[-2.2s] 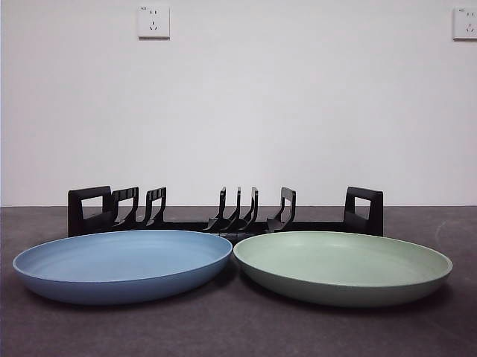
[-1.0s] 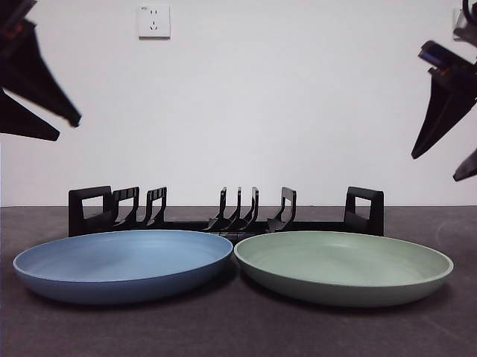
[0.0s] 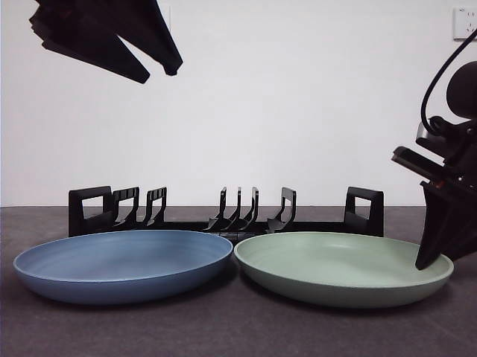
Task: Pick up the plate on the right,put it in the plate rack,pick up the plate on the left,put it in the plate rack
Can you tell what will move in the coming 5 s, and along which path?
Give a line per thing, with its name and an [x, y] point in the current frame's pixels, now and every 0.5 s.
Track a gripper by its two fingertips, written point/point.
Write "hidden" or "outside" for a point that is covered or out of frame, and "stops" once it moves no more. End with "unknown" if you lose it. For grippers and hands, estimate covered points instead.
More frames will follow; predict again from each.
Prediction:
green plate: [344, 268] [335, 212] [278, 160] [258, 155] [226, 129] [191, 91] [153, 96] [144, 126] [145, 155] [144, 166] [144, 167]
left gripper: [174, 71]/[146, 80] [211, 92]/[196, 94] [241, 182]/[228, 192] [242, 168]/[231, 176] [241, 115]/[233, 124] [210, 55]/[206, 63] [164, 53]/[161, 60] [156, 84]/[153, 91] [159, 116]/[156, 123] [160, 127]/[143, 139] [138, 56]/[109, 59]
right gripper: [419, 268]/[435, 271] [412, 208]/[421, 212] [360, 151]/[370, 157] [344, 128]/[362, 144] [344, 41]/[374, 63] [363, 0]/[389, 15] [364, 0]/[391, 15] [364, 0]/[391, 15] [364, 0]/[391, 17] [360, 0]/[389, 25] [299, 61]/[338, 98]

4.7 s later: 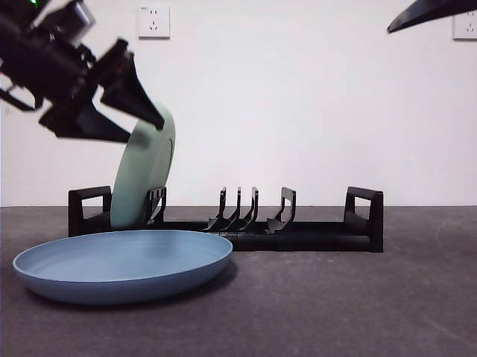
blue plate: [123, 266] [123, 266] [123, 266] [123, 266] [137, 278] [180, 166] [196, 151] [244, 124] [272, 69] [278, 60] [277, 99]
left gripper: [162, 126]/[136, 141] [123, 14]/[92, 9] outside outside outside [213, 112]/[204, 153] [217, 144]/[205, 164] [272, 119]/[259, 130] outside outside [295, 45]/[293, 52]
right gripper: [356, 0]/[388, 30] [264, 100]/[308, 141] [219, 231]/[268, 261] [212, 253]/[242, 271] [247, 267]/[254, 269] [280, 167]/[288, 171] [299, 143]/[307, 149] [334, 49]/[368, 71] outside outside outside

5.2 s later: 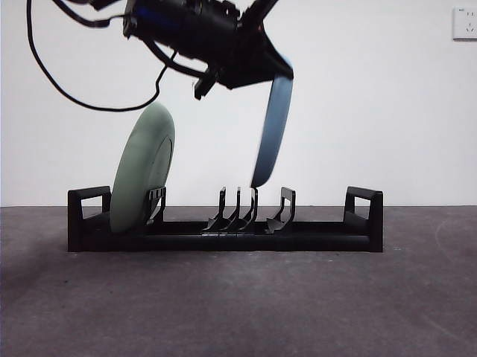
blue plate: [274, 122] [277, 123] [281, 128] [279, 150] [281, 169] [285, 170] stops
left gripper: [293, 72]/[291, 78] [295, 74]/[293, 80] [300, 78]/[297, 84] [301, 101]/[299, 107] [309, 112]/[298, 123] [323, 90]/[291, 115] outside outside outside outside outside

